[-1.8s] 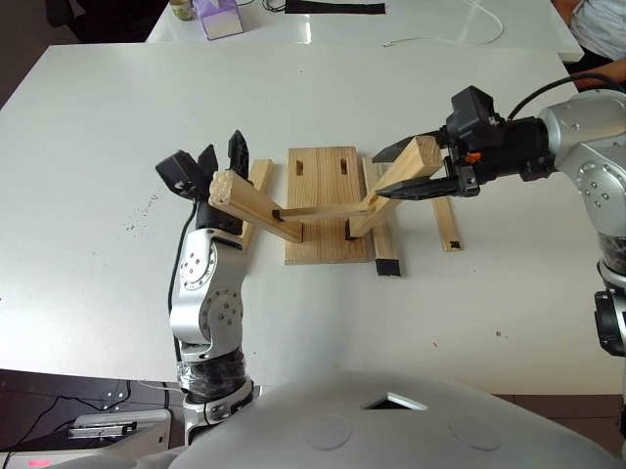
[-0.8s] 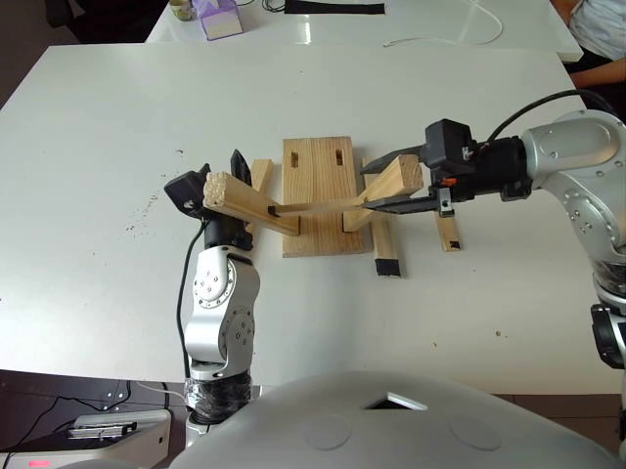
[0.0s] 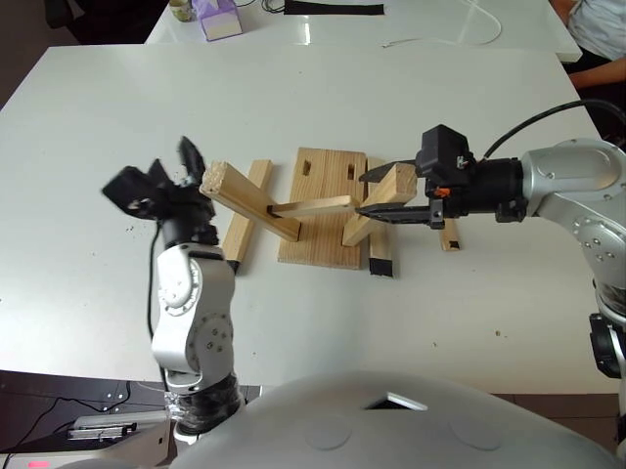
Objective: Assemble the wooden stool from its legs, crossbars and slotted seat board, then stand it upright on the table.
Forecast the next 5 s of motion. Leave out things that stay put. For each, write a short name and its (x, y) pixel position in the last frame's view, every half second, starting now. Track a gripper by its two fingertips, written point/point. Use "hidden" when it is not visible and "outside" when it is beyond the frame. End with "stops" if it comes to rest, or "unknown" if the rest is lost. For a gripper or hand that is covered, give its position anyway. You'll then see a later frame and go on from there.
slotted wooden seat board: (325, 207) (329, 201) (329, 202) (326, 202) (323, 202) (316, 205) (317, 203) (333, 193) (335, 194) (328, 199) (318, 198)
wooden stool leg: (248, 201) (253, 191) (253, 191) (246, 192) (240, 189) (228, 192) (230, 188) (261, 172) (271, 177) (264, 187) (247, 181)
wooden stool leg: (380, 203) (383, 198) (381, 200) (373, 199) (367, 196) (357, 196) (358, 194) (379, 183) (389, 180) (386, 183) (370, 183)
short wooden crossbar: (314, 206) (317, 195) (317, 201) (311, 203) (306, 203) (295, 205) (296, 201) (319, 190) (329, 191) (324, 198) (309, 195)
left gripper: (158, 158)/(184, 136) (246, 0)/(306, 0) (299, 179)/(336, 192) (294, 180)/(333, 191) (285, 173)/(323, 183) (274, 164)/(314, 173) (266, 157)/(309, 164) outside (238, 128)/(245, 137) (231, 131)/(237, 140) (169, 134)/(176, 142)
right gripper: (358, 179)/(355, 210) (365, 172)/(359, 202) (361, 176)/(355, 207) (350, 177)/(346, 209) (343, 174)/(340, 205) (331, 174)/(328, 205) (333, 169)/(328, 200) (359, 157)/(354, 187) (368, 156)/(366, 186) (363, 160)/(362, 191) (346, 159)/(344, 188)

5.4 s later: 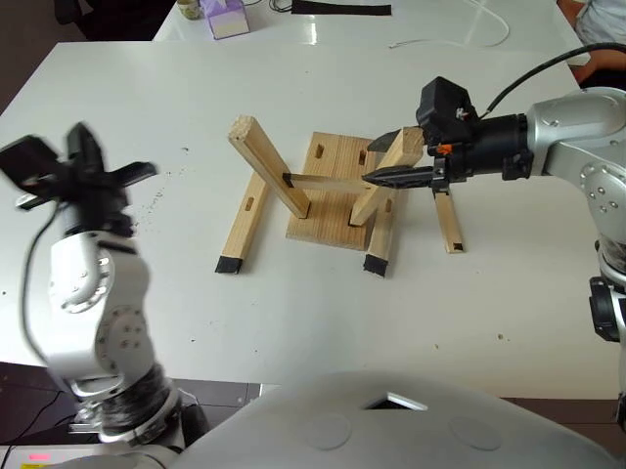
wooden stool leg: (269, 166) (281, 177) (279, 175) (278, 174) (278, 174) (278, 174) (278, 174) (280, 175) (283, 176) stops
wooden stool leg: (387, 176) (395, 179) (393, 175) (391, 172) (391, 172) (391, 172) (391, 173) (393, 171) stops
left gripper: (79, 122)/(86, 131) (248, 121)/(254, 130) (229, 127)/(235, 137) (210, 134)/(216, 144) (197, 164)/(202, 170) (114, 174)/(119, 179) (199, 172)/(204, 177) (259, 167)/(263, 172) (269, 161)/(274, 166) (209, 128)/(214, 134) (272, 24)/(285, 25)
right gripper: (366, 148)/(361, 178) (373, 154)/(370, 185) (384, 123)/(375, 162) (395, 91)/(380, 139) (460, 131)/(438, 144) (508, 155)/(497, 155) (451, 159)/(441, 163) (418, 155)/(408, 161) (421, 144)/(411, 150) (474, 124)/(466, 128) (398, 24)/(387, 25)

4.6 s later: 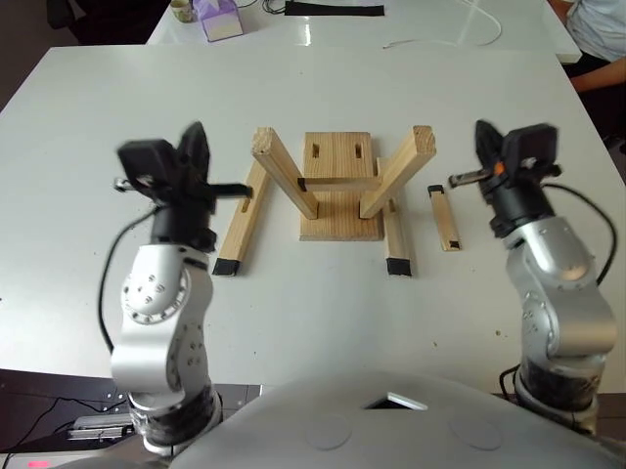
slotted wooden seat board: (339, 186) (339, 186) (340, 185) (339, 184) (340, 188) (332, 205) (328, 206) (324, 207) (321, 206) (324, 210) (329, 218)
wooden stool leg: (285, 172) (285, 172) (286, 172) (283, 169) (277, 165) (241, 153) (237, 144) (233, 136) (265, 114) (316, 97) (344, 104)
wooden stool leg: (398, 171) (398, 171) (399, 171) (397, 171) (383, 180) (315, 214) (288, 212) (262, 210) (242, 178) (239, 135) (257, 127)
short wooden crossbar: (339, 184) (339, 184) (340, 184) (338, 182) (330, 184) (280, 190) (268, 182) (256, 175) (263, 153) (282, 130) (303, 129)
slotted wooden leg with black tip: (244, 217) (244, 217) (244, 217) (244, 217) (244, 217) (243, 217) (237, 214) (232, 212) stops
slotted wooden leg with black tip: (393, 217) (393, 217) (393, 217) (392, 217) (393, 217) (394, 218) (399, 222) (404, 226) (405, 234) (405, 240) (412, 245)
short wooden crossbar with black tips: (445, 218) (445, 218) (445, 218) (445, 218) (445, 218) (447, 220) (457, 231) (467, 241) stops
left gripper: (197, 121)/(202, 127) (291, 0)/(306, 0) (318, 53)/(322, 61) outside (291, 238)/(294, 242) (291, 213)/(294, 217) (296, 230)/(299, 234) (301, 248)/(305, 252) (291, 235)/(294, 239) (276, 216)/(280, 220) (276, 217)/(280, 221)
right gripper: (484, 120)/(477, 123) (377, 0)/(365, 0) (372, 79)/(364, 87) outside (381, 178)/(379, 184) (339, 209)/(337, 218) (344, 192)/(342, 199) (350, 174)/(347, 180) (359, 189)/(356, 194) (367, 207)/(364, 212) (384, 193)/(381, 198)

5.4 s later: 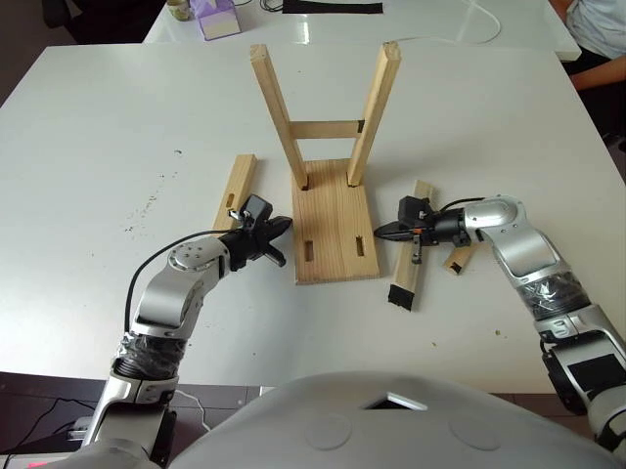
short wooden crossbar with black tips: (468, 243) (468, 243) (468, 243) (468, 243) (469, 243) (473, 241) (476, 239) (481, 238) (490, 235) (499, 185) hidden
left gripper: (289, 217)/(292, 221) (247, 176)/(252, 180) (228, 129)/(234, 138) (213, 119)/(221, 130) (230, 107)/(236, 119) (251, 110)/(257, 121) (259, 113)/(264, 124) (258, 120)/(263, 131) (247, 127)/(254, 138) (229, 110)/(236, 120) (275, 39)/(293, 43)
right gripper: (377, 229)/(374, 234) (414, 182)/(410, 187) (466, 187)/(451, 190) (489, 224)/(460, 229) (482, 253)/(451, 255) (495, 248)/(463, 249) (493, 248)/(461, 250) (496, 246)/(468, 251) (507, 244)/(485, 250) (513, 196)/(494, 200) (464, 66)/(446, 67)

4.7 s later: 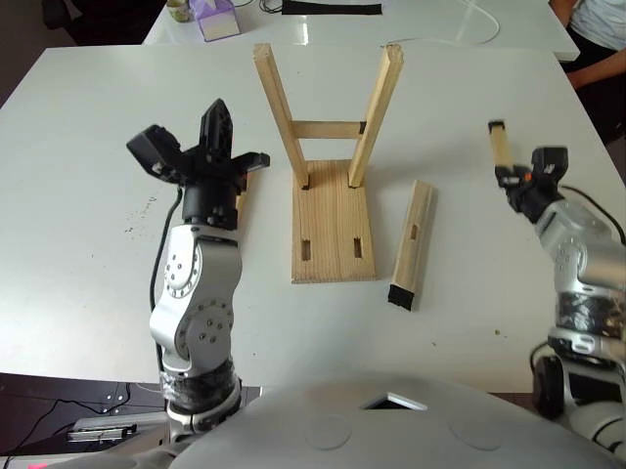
slotted wooden leg with black tip: (231, 212) (231, 212) (231, 212) (231, 212) (231, 212) (233, 212) (245, 212) (257, 212) (261, 211) (260, 211) (263, 219)
short wooden crossbar with black tips: (502, 153) hidden (413, 24) (380, 57) (369, 65) (346, 82) (290, 145) (234, 208) (240, 170) (238, 174) (245, 185)
left gripper: (219, 98)/(226, 107) (313, 0)/(337, 0) (342, 0)/(372, 0) (361, 7)/(384, 22) (363, 16)/(375, 29) (339, 39)/(350, 53) (289, 114)/(298, 130) (240, 190)/(246, 207) (244, 149)/(251, 168) (242, 154)/(248, 171) (250, 165)/(256, 182)
right gripper: (515, 164)/(496, 167) (430, 0)/(413, 0) (419, 21)/(423, 44) (404, 70)/(407, 94) (402, 80)/(406, 104) (407, 66)/(407, 94) (440, 66)/(432, 87) (472, 66)/(458, 81) (463, 66)/(449, 80) (450, 66)/(438, 80) (452, 66)/(440, 77)

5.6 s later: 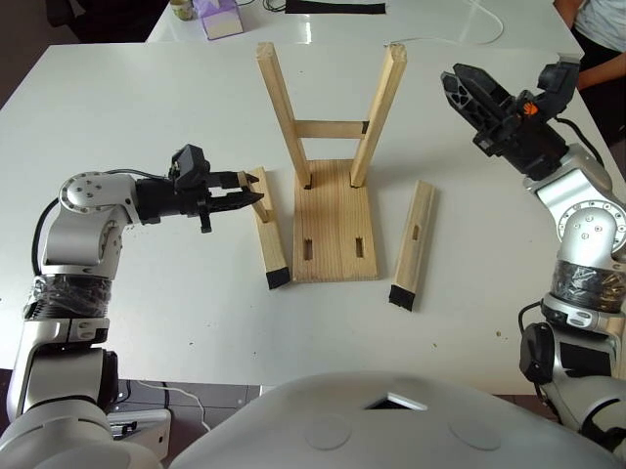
slotted wooden leg with black tip: (267, 228) (268, 226) (269, 226) (268, 226) (268, 225) (269, 225) (270, 224) (269, 224) (263, 224) (223, 177) (122, 37)
short wooden crossbar with black tips: (253, 197) (256, 194) (255, 192) (251, 194) (249, 194) (250, 194) (252, 193) (254, 192) (253, 192) (202, 145) (78, 0)
left gripper: (259, 179)/(265, 195) (255, 171)/(262, 188) (207, 152)/(227, 176) (191, 97)/(220, 100) (191, 87)/(225, 78) (215, 142)/(251, 135) (240, 197)/(276, 192) (254, 233)/(288, 230) (248, 239)/(275, 240) (205, 205)/(234, 206) (117, 78)/(155, 67)
right gripper: (455, 64)/(442, 74) (460, 68)/(447, 75) (478, 93)/(464, 95) (475, 84)/(460, 86) (470, 85)/(456, 86) (466, 99)/(451, 100) (461, 113)/(446, 114) (455, 120)/(440, 121) (456, 122)/(441, 122) (482, 97)/(467, 94) (533, 0)/(514, 0)

